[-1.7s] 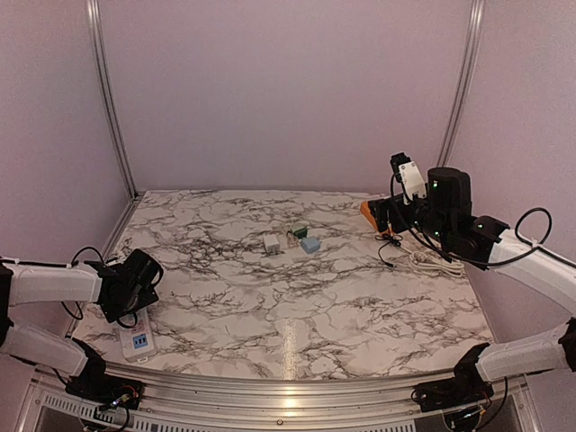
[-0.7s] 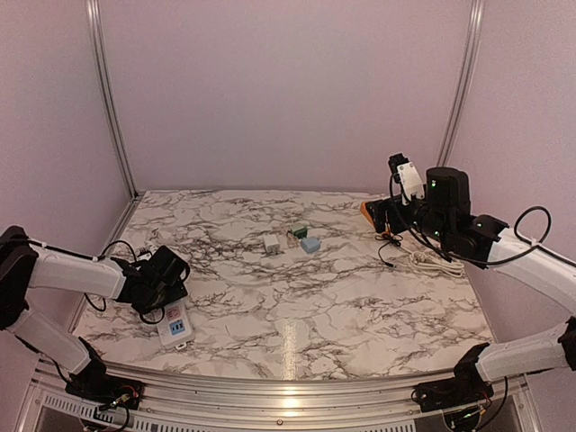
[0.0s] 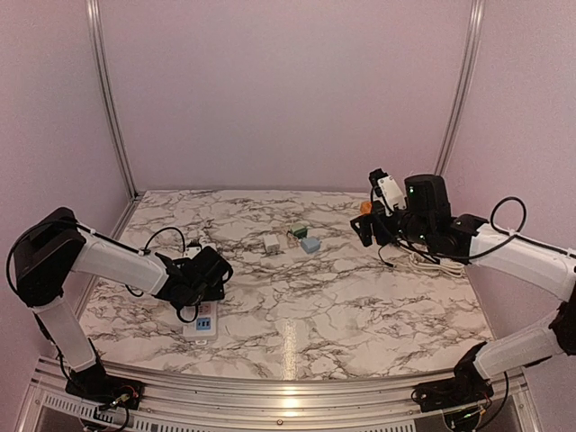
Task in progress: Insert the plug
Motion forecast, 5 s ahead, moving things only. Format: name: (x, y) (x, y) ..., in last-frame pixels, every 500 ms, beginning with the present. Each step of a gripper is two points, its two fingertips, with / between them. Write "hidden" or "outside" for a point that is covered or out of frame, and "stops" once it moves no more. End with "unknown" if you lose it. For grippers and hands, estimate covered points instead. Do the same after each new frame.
white power strip: (202, 291) (213, 290) (224, 289) (232, 288) stops
light blue plug: (311, 245) hidden hidden hidden hidden (320, 250) (306, 247) (283, 248) (274, 253) (270, 256) (265, 259)
robot's left gripper: (189, 288)/(217, 286) (203, 283)/(232, 283) (216, 284)/(246, 286) (218, 287)/(253, 290) (211, 291)/(246, 294) (207, 273)/(242, 271) (219, 269)/(252, 266) (232, 264)/(261, 260) (237, 259)/(261, 256) (246, 258)/(264, 256) (251, 260)/(266, 258)
robot's right gripper: (351, 223)/(382, 210) (321, 243)/(344, 230) (305, 249)/(324, 239) (302, 248)/(318, 239) (306, 247)/(316, 241) (314, 254)/(323, 249) (297, 255)/(306, 246) (278, 253)/(287, 242) (268, 261)/(277, 249) (261, 268)/(270, 256) (257, 267)/(266, 254)

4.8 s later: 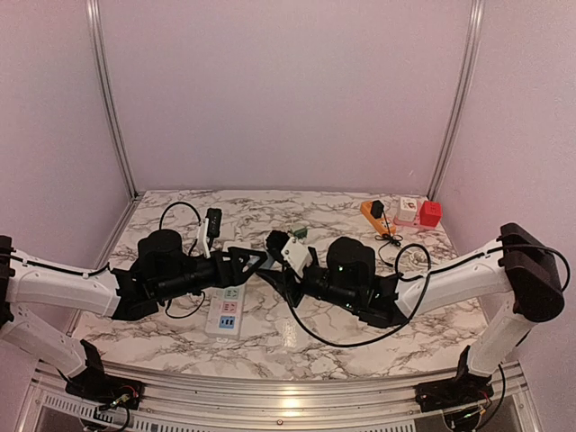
light blue plug: (265, 259) (264, 258) (262, 257) (262, 260) (259, 272) (264, 287) (271, 300) (271, 306) (272, 301) (269, 290) (265, 283)
robot's left gripper: (250, 259)/(267, 257) (252, 262)/(266, 260) (253, 262)/(260, 261) (251, 263)/(256, 262) (247, 271)/(253, 272) (260, 284)/(265, 287) (265, 297)/(269, 300) (265, 302)/(269, 305) (264, 297)/(271, 305) (266, 292)/(271, 298) (263, 288)/(267, 291)
robot's right gripper: (257, 270)/(266, 257) (256, 265)/(265, 253) (255, 267)/(264, 255) (250, 272)/(268, 249) (266, 295)/(279, 251) (283, 320)/(277, 275) (276, 326)/(267, 287) (273, 315)/(269, 299) (273, 310)/(270, 293) (269, 300)/(269, 282) (268, 302)/(269, 275)

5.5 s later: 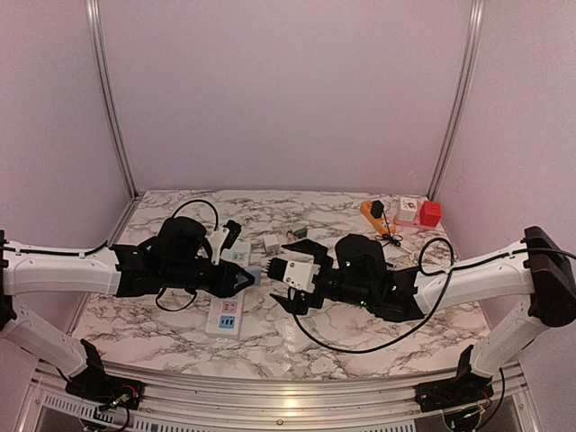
light blue plug: (249, 276) (231, 266) hidden hidden hidden (221, 271) (225, 275) stops
robot's left gripper: (245, 278)/(252, 280) (224, 271)/(232, 272) (214, 277)/(222, 276) (209, 264)/(218, 263) (218, 259)/(227, 258) (219, 265)/(228, 264) (220, 275)/(229, 274) (221, 276)/(230, 276) stops
robot's right gripper: (272, 293)/(284, 249) (278, 287)/(294, 245) (279, 288)/(295, 246) (278, 288)/(295, 246) (278, 290)/(294, 249) (278, 291)/(294, 251) (278, 292)/(294, 252) (279, 293)/(296, 253) stops

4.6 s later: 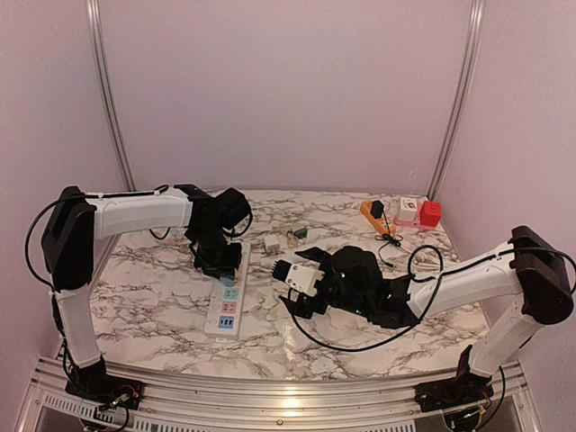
robot's left gripper: (222, 278)/(231, 278) (222, 278)/(231, 278) (222, 278)/(231, 279) (223, 280)/(231, 281) (223, 278)/(232, 278) (222, 277)/(231, 277) (216, 275)/(226, 276) (211, 275)/(223, 276) (208, 271)/(224, 272) (205, 247)/(230, 246) (196, 232)/(233, 228)
robot's right gripper: (281, 295)/(298, 256) (282, 295)/(298, 256) (280, 296)/(296, 256) (284, 301)/(300, 262) (285, 302)/(301, 263) (285, 301)/(301, 262) (284, 301)/(301, 262) (284, 301)/(301, 262) (284, 301)/(301, 262) (287, 289)/(308, 252) (270, 223)/(298, 201)

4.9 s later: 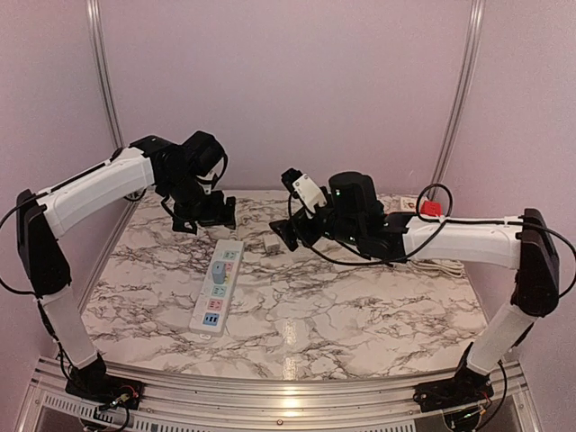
white plug: (271, 243) hidden hidden hidden hidden hidden hidden hidden (286, 249) (280, 250) (284, 242)
robot's left gripper: (197, 231)/(234, 227) (191, 239)/(226, 234) (189, 241)/(224, 234) (192, 243)/(226, 236) (193, 242)/(228, 235) (193, 244)/(227, 237) (194, 245)/(228, 237) (194, 246)/(228, 238) (203, 250)/(236, 241) (228, 253)/(258, 243) (250, 260)/(275, 251)
robot's right gripper: (272, 226)/(300, 201) (262, 233)/(287, 220) (264, 241)/(287, 231) (265, 245)/(285, 237) (264, 247)/(284, 239) (264, 249)/(282, 241) (263, 248)/(280, 241) (267, 250)/(277, 246) (282, 258)/(291, 251) (281, 259)/(290, 249) (282, 255)/(291, 243)

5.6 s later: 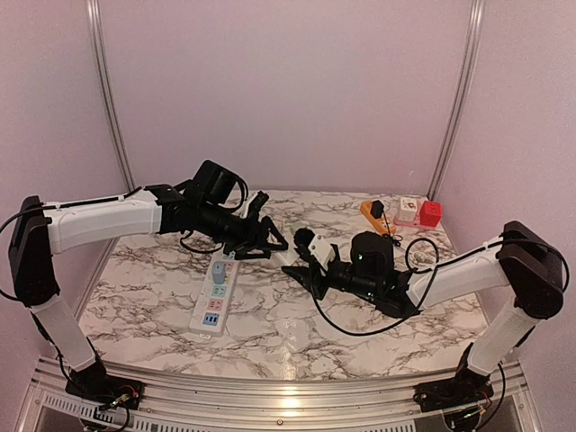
white plug: (285, 257) (284, 257) (279, 254) (266, 247) (239, 227) (224, 235) (222, 244) stops
robot's left gripper: (271, 255)/(287, 248) (277, 257)/(288, 252) (281, 255)/(287, 253) (267, 247)/(274, 245) (232, 220)/(240, 220) (215, 236)/(223, 237) (217, 240)/(225, 241) (219, 247)/(227, 248) stops
robot's right gripper: (283, 268)/(291, 255) (281, 267)/(288, 254) (281, 268)/(288, 255) (282, 271)/(301, 244) (296, 269)/(323, 240) (308, 262)/(336, 234) (315, 266)/(344, 238) (317, 269)/(346, 241) stops

